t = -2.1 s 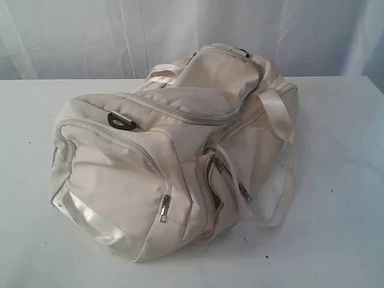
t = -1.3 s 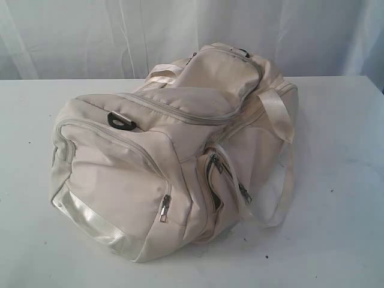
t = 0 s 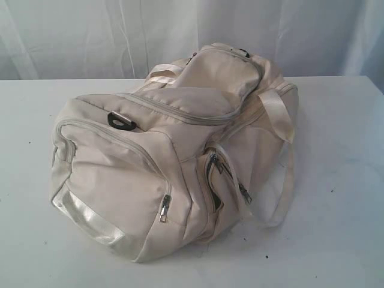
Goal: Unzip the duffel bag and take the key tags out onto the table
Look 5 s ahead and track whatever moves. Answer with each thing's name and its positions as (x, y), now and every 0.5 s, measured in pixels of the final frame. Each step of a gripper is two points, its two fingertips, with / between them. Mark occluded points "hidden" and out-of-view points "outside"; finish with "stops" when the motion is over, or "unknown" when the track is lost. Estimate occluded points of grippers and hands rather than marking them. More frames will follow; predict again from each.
cream duffel bag: (174, 154) (174, 154) (174, 154) (174, 154) (174, 154) (174, 155) (168, 161) (158, 170) (153, 176) stops
robot's left gripper: outside outside outside (151, 136)/(153, 137) (168, 132)/(199, 152) (177, 159)/(191, 170) (128, 175)/(132, 181) (83, 201)/(85, 208) (76, 189)/(88, 224) (51, 116)/(65, 139) outside

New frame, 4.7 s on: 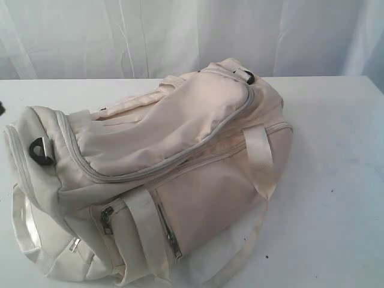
cream duffel bag: (151, 176) (151, 176) (151, 176) (151, 176) (156, 176) (163, 176) stops
robot's left gripper: outside outside (1, 142)/(4, 145) (6, 148)/(9, 150) (7, 149)/(9, 151) (7, 148)/(9, 151) (9, 148)/(12, 150) (41, 120)/(43, 122) (147, 71)/(149, 71) (187, 84)/(204, 78) (193, 106)/(213, 100)
robot's right gripper: outside outside (337, 40)/(337, 40) (238, 70)/(275, 71) (258, 109)/(261, 109) (273, 121)/(279, 121) (274, 83)/(308, 82) (330, 67)/(332, 67) (350, 103)/(350, 103) (335, 113)/(336, 113) (334, 112)/(334, 112)

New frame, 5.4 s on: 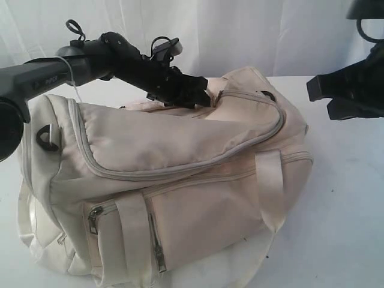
cream duffel bag: (163, 176) (166, 177) (169, 177) (172, 178) (172, 178) (172, 178) (172, 178) (172, 178) (172, 178) (173, 179) (176, 181)
robot's left gripper: (196, 106)/(214, 101) (203, 93)/(205, 93) (197, 69)/(199, 69) (197, 54)/(198, 54) (197, 54)/(199, 54) (197, 54)/(199, 54) (196, 54)/(198, 54) (196, 54)/(198, 54) (196, 54)/(197, 54) (196, 55)/(197, 55) (203, 55)/(205, 55)
robot's right gripper: (331, 112)/(331, 112) (331, 114)/(331, 114) (322, 92)/(322, 92) (215, 76)/(219, 70) (203, 96)/(214, 70) (212, 76)/(215, 71) (228, 53)/(228, 53) (204, 104)/(218, 74) (208, 84)/(212, 77) (210, 70)/(210, 70) (223, 72)/(225, 70)

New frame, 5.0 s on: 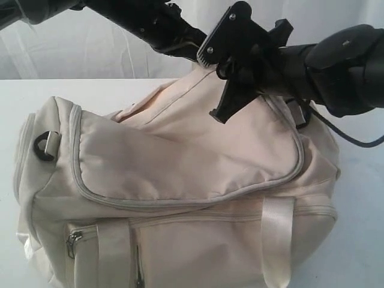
robot's left gripper: (203, 56)/(205, 56) (201, 55)/(202, 55) (198, 55)/(200, 55) (192, 55)/(194, 55) (194, 57)/(196, 57) stops
robot's right gripper: (223, 72)/(223, 71) (210, 78)/(231, 49) (224, 55)/(225, 55) (238, 37)/(238, 37) (219, 41)/(250, 40) (205, 45)/(231, 51) (217, 35)/(240, 41) (209, 60)/(235, 70) (218, 57)/(229, 62) (222, 48)/(224, 48) (219, 46)/(221, 46)

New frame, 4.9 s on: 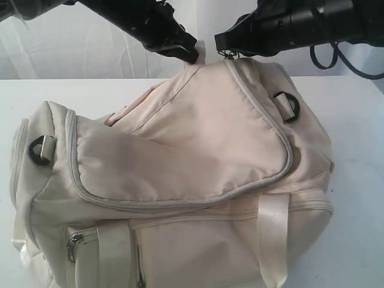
robot's left gripper: (195, 57)/(197, 57) (193, 59)/(195, 59) (195, 60)/(197, 60) (195, 63)/(197, 63) (198, 70)/(200, 70) (188, 57)/(194, 58) (169, 53)/(190, 56) (159, 63)/(177, 67) (104, 108)/(122, 115) (65, 120)/(86, 131) (65, 115)/(87, 126)
robot's right gripper: (218, 43)/(220, 43) (221, 59)/(223, 59) (228, 46)/(229, 45) (243, 102)/(245, 101) (273, 140)/(274, 139) (273, 136)/(286, 132) (283, 123)/(308, 111) (306, 129)/(326, 109) (301, 127)/(316, 109) (293, 138)/(305, 120) (284, 132)/(295, 113)

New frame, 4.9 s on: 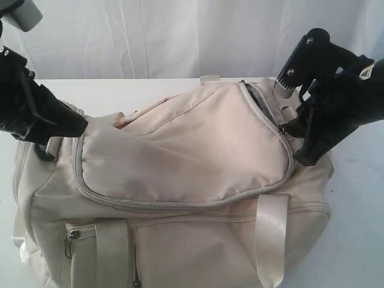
robot's right gripper: (288, 132)/(300, 114) (282, 136)/(283, 133) (300, 93)/(300, 93) (265, 104)/(311, 115) (253, 126)/(289, 145) (264, 123)/(273, 128) (271, 115)/(279, 119) (276, 102)/(305, 107) (286, 116)/(313, 117) (292, 111)/(306, 113) (273, 137)/(295, 143)

